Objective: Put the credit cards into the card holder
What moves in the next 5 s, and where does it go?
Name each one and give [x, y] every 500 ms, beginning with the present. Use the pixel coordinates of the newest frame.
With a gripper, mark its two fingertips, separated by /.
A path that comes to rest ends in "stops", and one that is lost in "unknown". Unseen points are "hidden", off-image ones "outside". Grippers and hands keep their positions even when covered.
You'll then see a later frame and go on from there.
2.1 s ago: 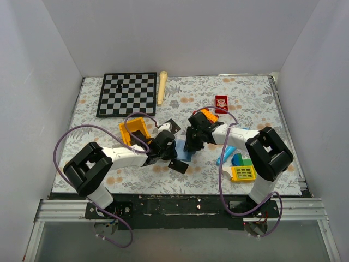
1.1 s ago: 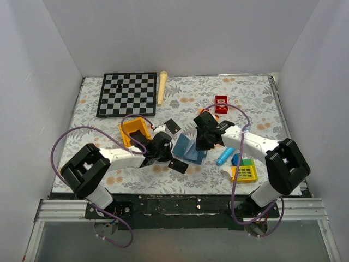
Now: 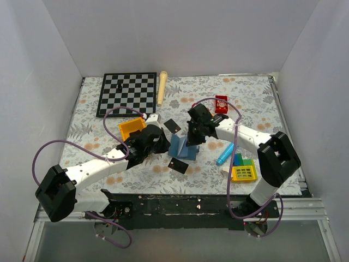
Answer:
robot's left gripper: [169, 144]/[170, 143] [176, 142]/[177, 142] [186, 148]/[187, 148] [186, 153]/[187, 153] [183, 153]/[184, 153] [178, 154]/[180, 154] [174, 153]/[175, 153] [174, 151]/[175, 151] [174, 151]/[175, 151] [174, 151]/[175, 151] [167, 148]/[168, 148]
robot's right gripper: [187, 145]/[187, 145] [189, 146]/[189, 146] [188, 146]/[188, 146] [188, 146]/[188, 146] [188, 146]/[188, 146] [188, 146]/[188, 146] [188, 146]/[188, 146] [187, 147]/[191, 147] [189, 139]/[193, 139] [182, 149]/[182, 149] [185, 154]/[185, 154]

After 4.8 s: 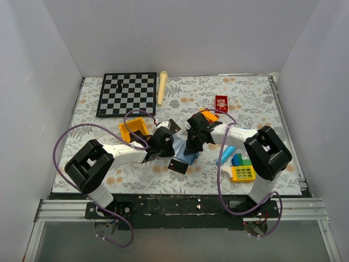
blue card holder: [183, 150] [182, 149] [183, 149] [183, 149] [183, 150] [183, 150] [184, 150] [186, 149] [189, 148] stops
robot's left gripper: [173, 151]/[174, 151] [160, 131]/[161, 131] [178, 151]/[179, 151] [183, 162]/[184, 162] [183, 156]/[184, 156] [175, 149]/[176, 148] [170, 147]/[171, 146] [174, 148]/[175, 148] [174, 149]/[175, 149] [174, 149]/[175, 149] [175, 137]/[176, 137]
robot's right gripper: [185, 154]/[185, 154] [185, 154]/[185, 154] [185, 153]/[185, 153] [185, 154]/[185, 154] [185, 154]/[185, 154] [185, 154]/[185, 154] [187, 153]/[187, 153] [196, 146]/[196, 146] [200, 145]/[200, 145] [206, 138]/[206, 138] [197, 143]/[197, 143]

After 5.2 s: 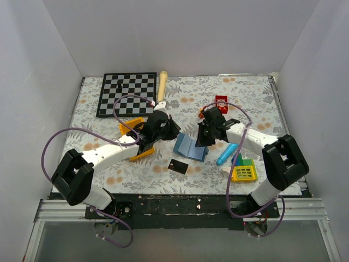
robot's left gripper: [178, 131]/[179, 131] [192, 143]/[193, 143] [192, 147]/[193, 147] [183, 146]/[184, 146] [180, 146]/[181, 146] [177, 147]/[179, 147] [175, 140]/[176, 140] [161, 129]/[165, 129] [138, 113]/[157, 109] [126, 108]/[145, 102] [128, 114]/[147, 110]
robot's right gripper: [196, 145]/[196, 145] [197, 150]/[197, 150] [197, 150]/[197, 150] [199, 152]/[199, 152] [201, 152]/[201, 152] [201, 151]/[201, 151] [208, 141]/[208, 141] [205, 142]/[205, 142] [192, 142]/[192, 142] [187, 144]/[187, 144] [187, 146]/[187, 146]

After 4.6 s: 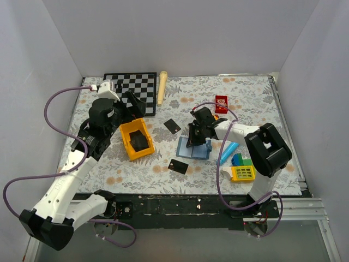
robot's left gripper: [126, 108]/[145, 103] [129, 115]/[148, 110] [133, 119]/[151, 116] [139, 128]/[157, 127] [143, 133]/[160, 132] [143, 134]/[161, 134] [163, 161]/[177, 164] [164, 159]/[177, 160] [175, 157]/[178, 157] [179, 160]/[181, 160] [182, 168]/[183, 168]
robot's right gripper: [187, 146]/[187, 146] [187, 146]/[187, 146] [188, 142]/[188, 142] [191, 144]/[191, 144] [190, 138]/[200, 136] [198, 143]/[213, 140] [208, 143]/[215, 142] [206, 147]/[207, 146] [209, 151]/[209, 151] stops

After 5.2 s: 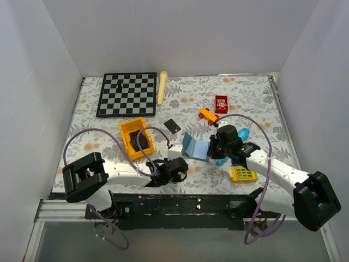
black credit card: hidden [178, 166] [178, 166] [178, 166] hidden [162, 171] [162, 171] [162, 171] [162, 171] [159, 175] [154, 179]
robot's left gripper: [178, 172]/[180, 172] [175, 152]/[179, 152] [178, 156]/[180, 157] [181, 161]/[183, 161] [179, 170]/[181, 171] [169, 159]/[177, 160] [166, 152]/[173, 153] [165, 155]/[173, 156] [165, 154]/[173, 156] [163, 161]/[170, 162] [163, 169]/[170, 169]
robot's right gripper: [207, 153]/[207, 153] [207, 152]/[207, 152] [207, 152]/[207, 152] [207, 152]/[207, 152] [206, 152]/[206, 152] [206, 152]/[206, 152] [205, 151]/[205, 151] [199, 148]/[199, 148] stops

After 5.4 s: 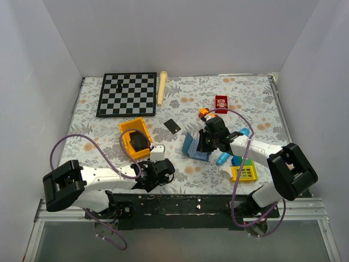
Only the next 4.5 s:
black credit card: [149, 183] [146, 183] [146, 183] [146, 183] [146, 184] [144, 186] [142, 188] stops
robot's left gripper: [160, 175]/[167, 175] [155, 178]/[163, 178] [145, 169]/[153, 168] [147, 172]/[148, 172] [150, 177]/[151, 176] [152, 182]/[153, 182] [148, 185]/[150, 184] [154, 165]/[156, 165] [157, 155]/[158, 155] [182, 145]/[183, 145]
robot's right gripper: [197, 149]/[197, 149] [197, 149]/[197, 149] [197, 149]/[197, 149] [197, 149]/[197, 149] [197, 149]/[197, 149] [196, 149]/[196, 149] [196, 149]/[196, 149] [192, 146]/[192, 146] [188, 144]/[188, 144] [187, 144]/[187, 144]

